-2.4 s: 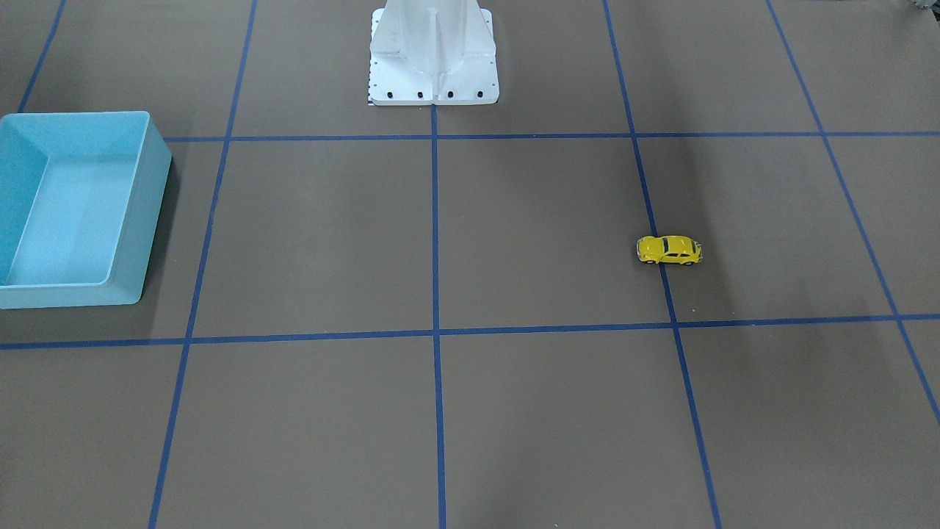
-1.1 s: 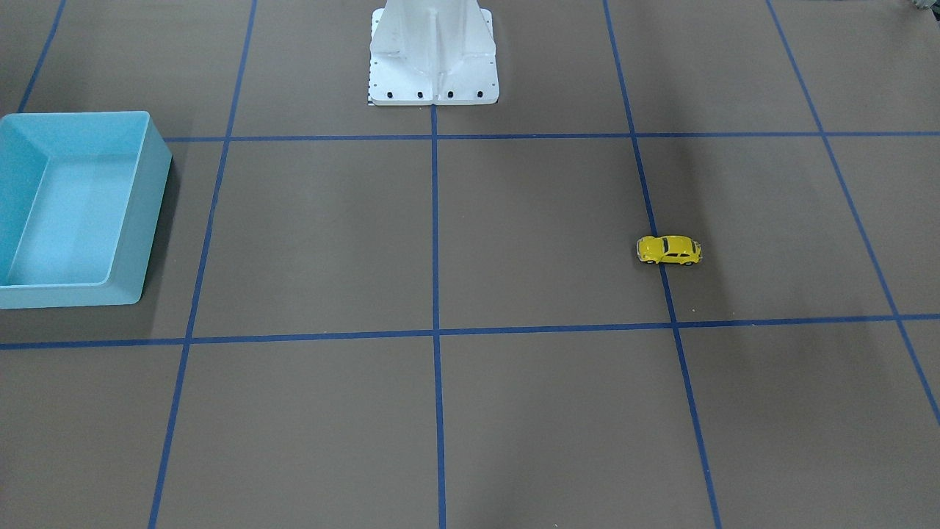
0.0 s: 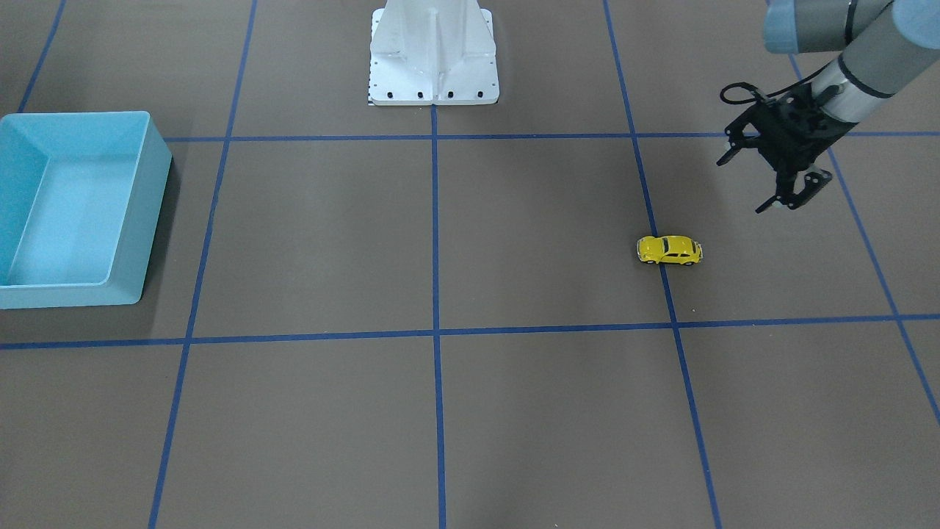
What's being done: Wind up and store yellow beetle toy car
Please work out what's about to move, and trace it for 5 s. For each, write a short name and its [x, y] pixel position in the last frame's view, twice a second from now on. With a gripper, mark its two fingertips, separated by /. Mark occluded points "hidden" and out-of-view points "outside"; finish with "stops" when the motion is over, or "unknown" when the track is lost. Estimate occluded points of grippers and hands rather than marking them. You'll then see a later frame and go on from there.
robot's left gripper: [760, 211]/[723, 168] [698, 217]/[681, 175] [661, 240]/[655, 198] [675, 265]/[670, 223] [670, 273]/[663, 231] [668, 278]/[661, 236] [660, 277]/[654, 235] [662, 275]/[655, 234] [659, 271]/[653, 233] stops

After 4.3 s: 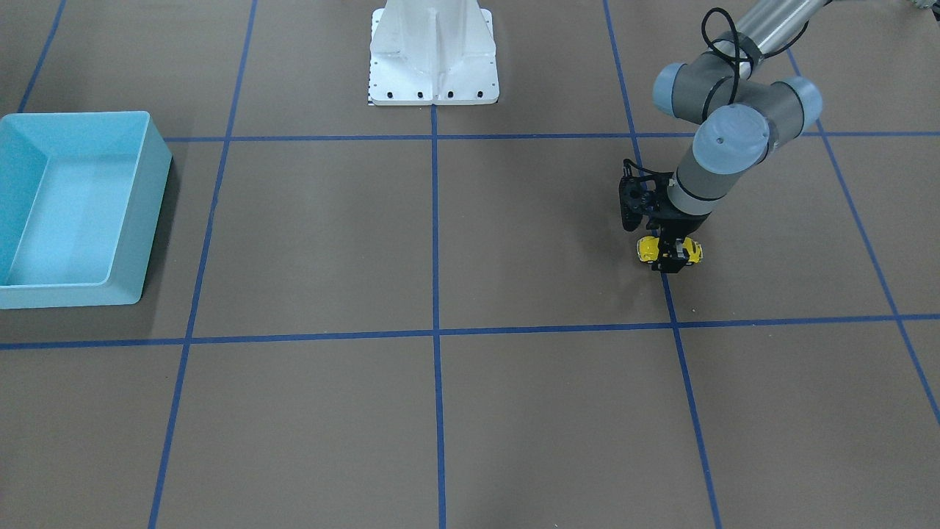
yellow beetle toy car: [670, 250] [670, 250] [670, 250] [670, 250] [666, 247] [658, 243] [650, 240] [645, 241] stops
robot's left gripper: [656, 269]/[651, 231] [655, 267]/[650, 232] [653, 268]/[649, 234] [651, 265]/[648, 238] [650, 263]/[648, 239] [644, 258]/[640, 234] [629, 254]/[624, 230] [624, 255]/[619, 231] stops

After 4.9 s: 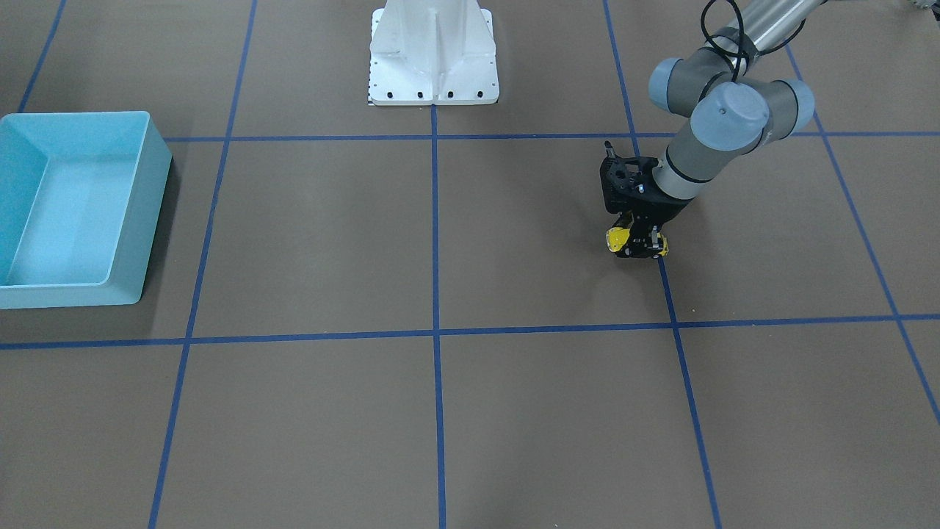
yellow beetle toy car: [637, 241] [640, 242] [642, 242] [645, 242] [649, 240] [657, 236] [651, 232] [644, 230] [637, 227] [586, 225] [532, 224]
robot's left gripper: [621, 256]/[617, 232] [622, 258]/[617, 234] [624, 259]/[620, 236] [628, 257]/[623, 234] [632, 255]/[628, 232] [639, 250]/[635, 227] [643, 246]/[639, 224] [648, 244]/[644, 221] [655, 247]/[648, 208] [655, 246]/[648, 206] [665, 243]/[656, 203]

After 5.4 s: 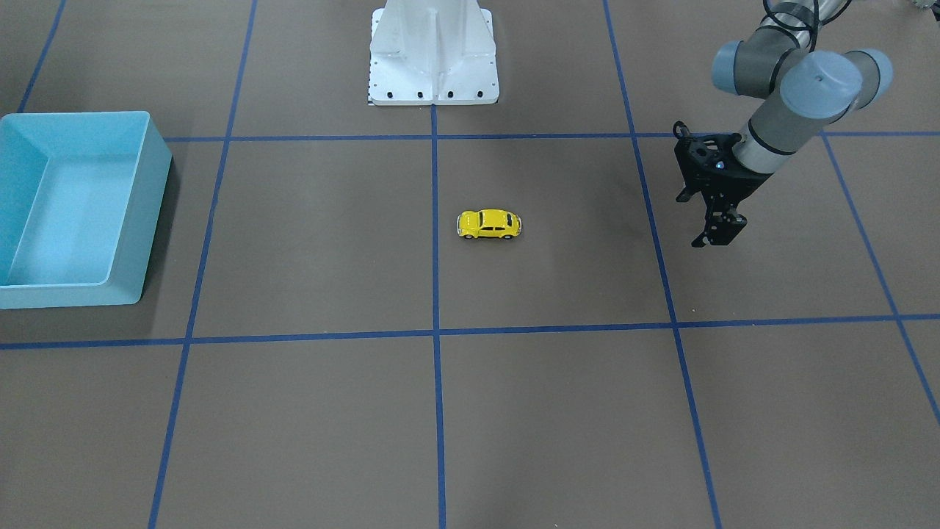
robot's left gripper: [695, 245]/[681, 204] [764, 250]/[737, 208] [869, 250]/[824, 211] outside/[910, 199] outside outside outside stops
robot's right gripper: outside outside outside outside [88, 277]/[8, 326] [170, 265]/[109, 315] [203, 256]/[142, 305] [247, 235]/[191, 287] [342, 193]/[308, 243] [418, 158]/[397, 206] [459, 167]/[448, 212]

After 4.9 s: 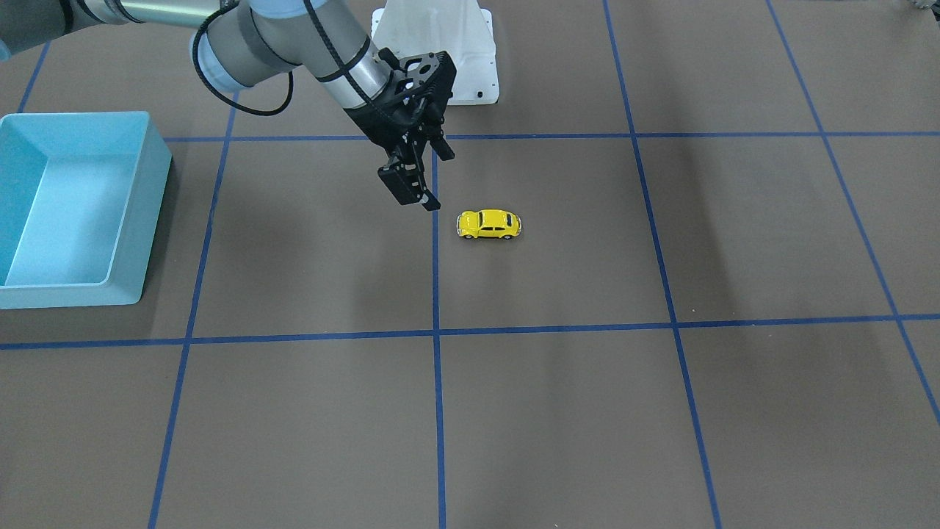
yellow beetle toy car: [489, 223] [489, 223] [489, 223] [489, 223] [489, 223] [489, 223] [489, 223] [488, 221] [488, 220] [435, 215] [295, 203]
robot's right gripper: [451, 158]/[437, 204] [471, 183]/[468, 227] [493, 192]/[496, 234] [494, 181]/[498, 222] [489, 182]/[494, 222] [490, 188]/[494, 228] [495, 194]/[499, 234] [497, 200]/[499, 233] [511, 204]/[512, 224] [468, 208]/[464, 230] [318, 197]/[306, 222]

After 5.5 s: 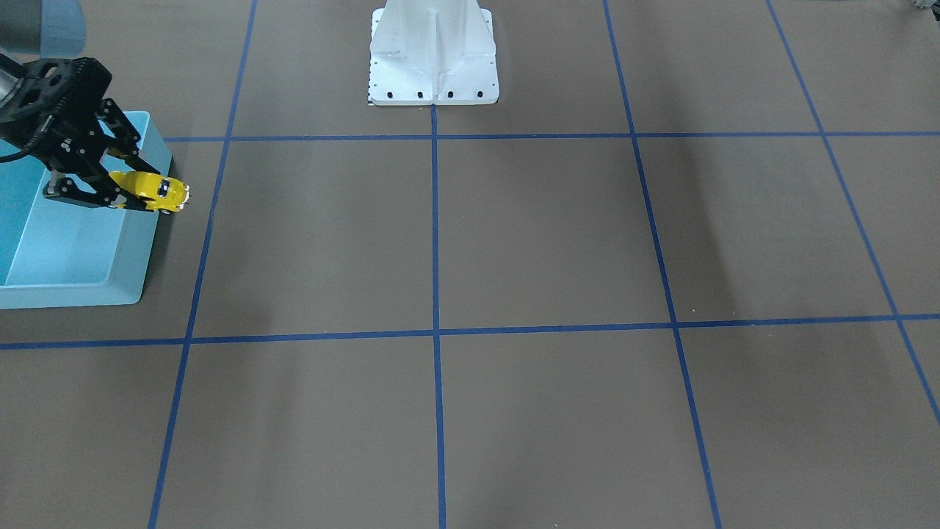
yellow beetle toy car: [147, 191] [87, 184] [47, 185] [39, 199] [40, 208] [49, 212] [58, 211] [63, 211] [68, 211] [68, 218] [69, 223]
robot's right gripper: [164, 179]/[153, 206] [80, 158]/[72, 183] [57, 174]/[50, 198] [50, 192]/[43, 216] [53, 198]/[47, 221] [64, 202]/[59, 225] [69, 201]/[65, 224] [74, 201]/[70, 224] [80, 200]/[77, 223] [80, 191]/[75, 231] [87, 173]/[72, 223]

